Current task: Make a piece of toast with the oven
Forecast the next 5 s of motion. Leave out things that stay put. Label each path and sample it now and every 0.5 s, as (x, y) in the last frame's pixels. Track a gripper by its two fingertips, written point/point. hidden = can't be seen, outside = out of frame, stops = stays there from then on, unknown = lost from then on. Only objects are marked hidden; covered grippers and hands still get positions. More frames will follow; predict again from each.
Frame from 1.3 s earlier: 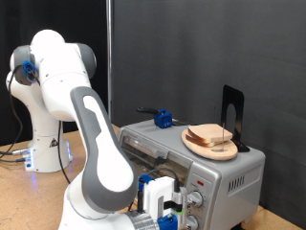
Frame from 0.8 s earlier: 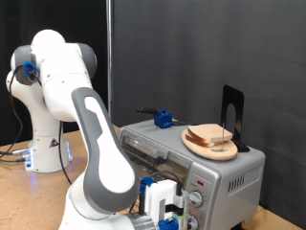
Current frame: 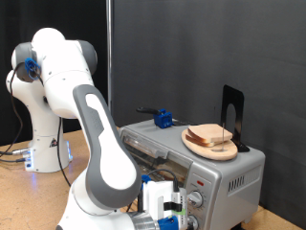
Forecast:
gripper: (190, 226)/(190, 226) (189, 227)/(189, 227) outside/(188, 217) outside/(189, 210) outside/(190, 209) outside/(191, 213) outside/(194, 216) (193, 228)/(193, 224) stops

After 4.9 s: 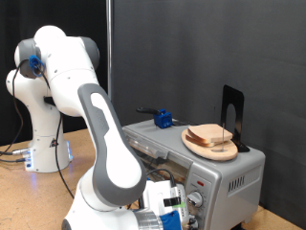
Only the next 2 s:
gripper: (194, 228)/(193, 222) (194, 227)/(192, 222) (194, 227)/(192, 222) outside/(192, 224) outside/(188, 212)

